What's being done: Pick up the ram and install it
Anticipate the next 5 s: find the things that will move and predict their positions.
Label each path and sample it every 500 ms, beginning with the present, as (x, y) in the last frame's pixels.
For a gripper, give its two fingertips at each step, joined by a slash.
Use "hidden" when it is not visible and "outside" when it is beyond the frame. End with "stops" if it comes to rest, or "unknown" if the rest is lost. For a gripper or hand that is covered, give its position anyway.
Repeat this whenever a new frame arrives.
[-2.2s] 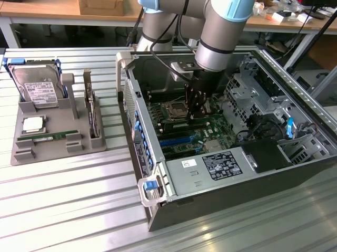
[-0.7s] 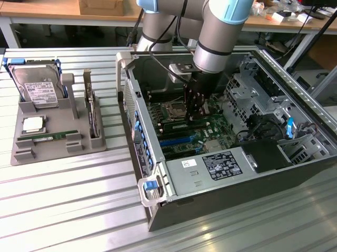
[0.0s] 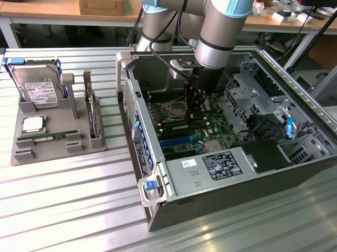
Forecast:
gripper: (188, 118)/(190, 121) (194, 117)/(194, 118) (207, 116)/(207, 116) (216, 114)/(216, 114) (222, 110)/(222, 111) (223, 110)/(223, 110) (211, 115)/(211, 115) (206, 120)/(206, 121) (208, 116)/(208, 116) (197, 117)/(197, 117) (188, 119)/(188, 119)

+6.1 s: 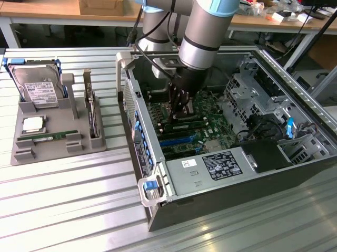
gripper: (171, 122)/(171, 122) (169, 124)/(169, 124) (169, 125)/(169, 125) (170, 123)/(171, 123) (183, 120)/(183, 120) (199, 118)/(199, 118) (214, 115)/(214, 115) (224, 109)/(224, 109) (229, 101)/(229, 101) stops

